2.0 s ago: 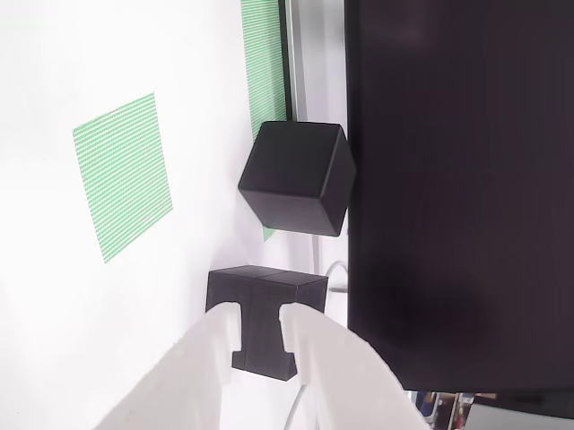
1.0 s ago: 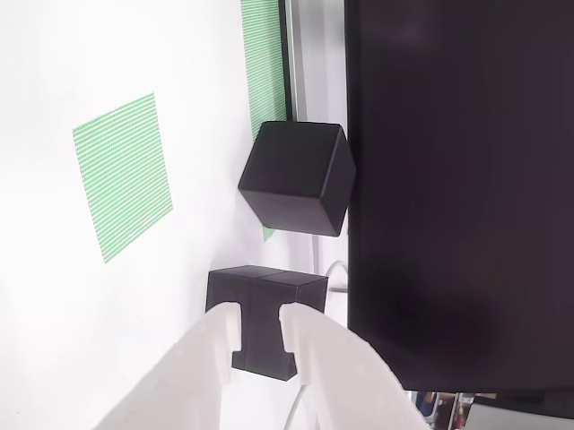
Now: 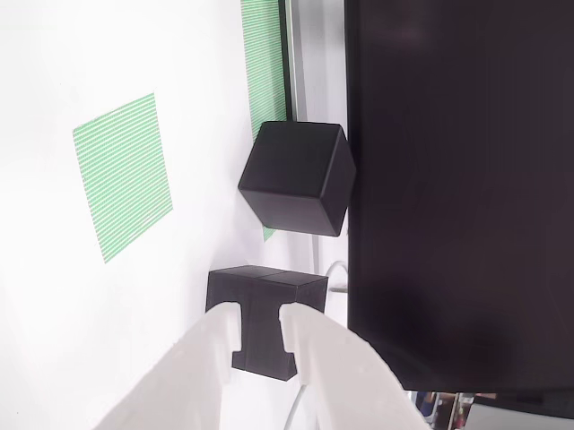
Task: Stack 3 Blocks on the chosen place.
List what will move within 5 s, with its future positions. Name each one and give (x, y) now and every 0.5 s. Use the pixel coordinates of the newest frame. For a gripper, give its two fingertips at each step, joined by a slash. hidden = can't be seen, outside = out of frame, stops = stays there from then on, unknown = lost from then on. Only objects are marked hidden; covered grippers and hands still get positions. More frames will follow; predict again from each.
smooth black cube: (297, 177) (297, 190) (292, 212) (280, 219) (283, 211) (290, 181) (274, 158) (244, 147) (272, 163) (279, 158) (298, 197)
black cube with seam: (266, 320) (266, 331) (261, 352) (251, 362) (260, 362) (271, 348) (295, 342) (331, 346) (380, 375) (390, 391) (408, 428)
white two-finger gripper: (237, 304)/(283, 305) (237, 304)/(283, 305) (237, 304)/(283, 305) (237, 304)/(283, 305) (237, 304)/(283, 305) (237, 304)/(293, 303) (236, 304)/(353, 302) (236, 305)/(441, 302) (236, 306)/(546, 319) (236, 306)/(572, 348) (236, 306)/(572, 358)

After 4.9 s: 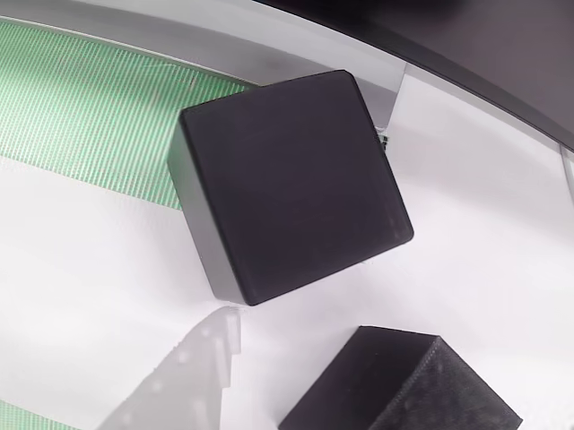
smooth black cube: (285, 186) (350, 238) (387, 284) (403, 262) (334, 239) (260, 147) (339, 122) (343, 189) (364, 234) (368, 246) (370, 275)
black cube with seam: (398, 427) (446, 428) (475, 428) (491, 428) (417, 428) (260, 369) (183, 300) (100, 276) (76, 309) (56, 331) (43, 369)
white two-finger gripper: (236, 306)/(572, 358) (236, 306)/(572, 358) (236, 307)/(572, 358) (236, 306)/(572, 358) (236, 307)/(572, 358) (237, 304)/(572, 358) (237, 303)/(572, 358) (236, 303)/(572, 330) (236, 303)/(564, 315) stops

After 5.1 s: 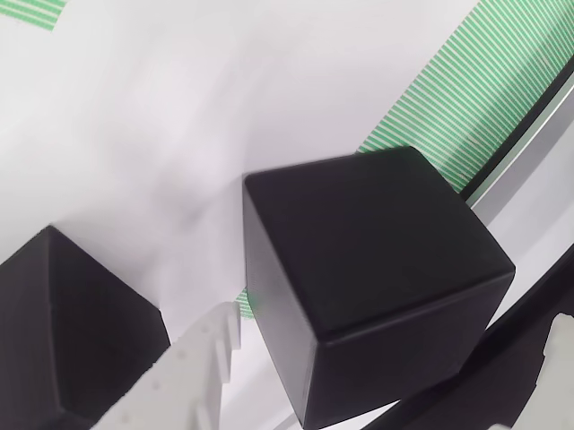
smooth black cube: (370, 281) (388, 313) (385, 316) (350, 282) (349, 275) (350, 272) (350, 273) (350, 273) (350, 273) (350, 273) (393, 243)
black cube with seam: (40, 376) (35, 406) (28, 408) (18, 371) (39, 365) (87, 348) (110, 334) (79, 339) (61, 353) (62, 360) (124, 352)
white two-finger gripper: (236, 303)/(560, 314) (236, 303)/(558, 313) (236, 303)/(542, 310) (234, 303)/(493, 302) (232, 302)/(483, 301) (232, 302)/(477, 299) (232, 302)/(476, 299) (232, 302)/(476, 299) (232, 302)/(476, 299) (232, 302)/(476, 299) (233, 302)/(500, 303)

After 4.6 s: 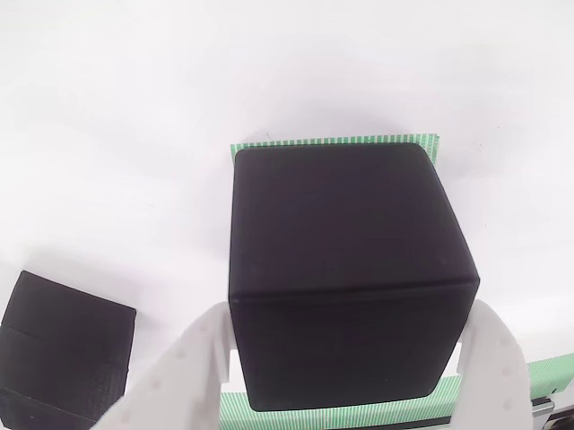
smooth black cube: (350, 273) (404, 235) (457, 196) (513, 138) (572, 0) (572, 0) (572, 0) (572, 0) (452, 45) (281, 157) (312, 171)
black cube with seam: (63, 361) (139, 350) (215, 338) (299, 311) (419, 219) (386, 261) (353, 303) (352, 300) stops
white two-finger gripper: (232, 302)/(476, 299) (234, 302)/(505, 304) (235, 302)/(535, 308) (236, 302)/(561, 315) (236, 302)/(572, 330) (233, 301)/(528, 314) (231, 301)/(483, 299) stops

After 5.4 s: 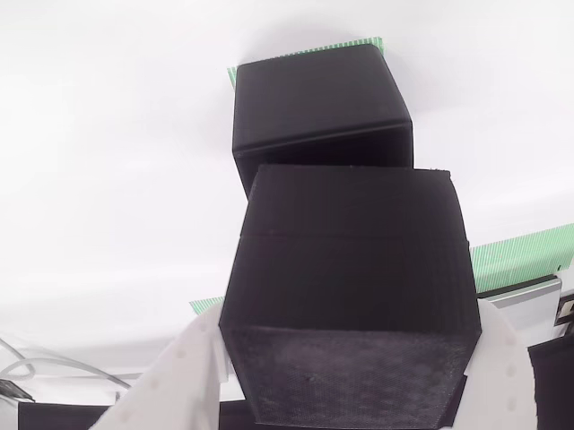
smooth black cube: (321, 143) (325, 143) (325, 146) (353, 150) (358, 154) (354, 163) (337, 165) (225, 260) (127, 409) (133, 428) (133, 428)
black cube with seam: (352, 297) (352, 297) (352, 297) (352, 297) (352, 297) (354, 300) (339, 293) (221, 347) (112, 428) hidden hidden
glossy black cube: hidden hidden hidden hidden hidden hidden hidden hidden (352, 150) (356, 212) (358, 259)
white two-finger gripper: (230, 302)/(481, 299) (230, 302)/(481, 299) (230, 302)/(481, 299) (230, 302)/(481, 299) (230, 302)/(481, 299) (232, 302)/(495, 301) (236, 302)/(503, 302) (236, 302)/(516, 304) (236, 301)/(535, 307) (236, 314)/(533, 317) (236, 345)/(530, 345)

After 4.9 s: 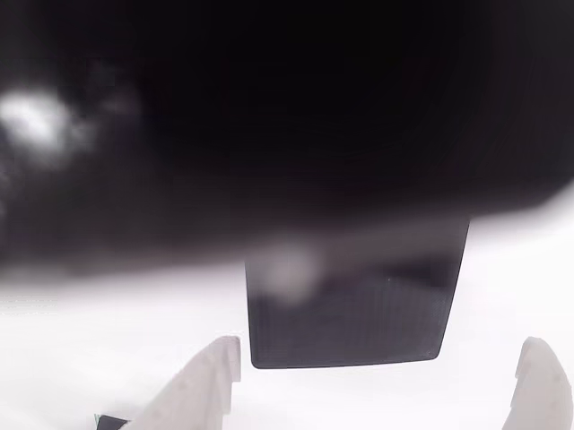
smooth black cube: (133, 428) hidden hidden hidden hidden hidden (239, 228) (245, 148) (255, 67) (287, 0) hidden
black cube with seam: hidden hidden hidden hidden hidden hidden (240, 354) (247, 269) (260, 181) (309, 92) (355, 36)
glossy black cube: (355, 246) (369, 308) (377, 345) hidden (354, 418) (352, 360) (352, 324) stops
white two-finger gripper: (236, 337)/(530, 337) (238, 375)/(532, 375) (239, 399)/(534, 399) outside (239, 361)/(476, 360) (233, 327)/(479, 325) (229, 306)/(481, 305) stops

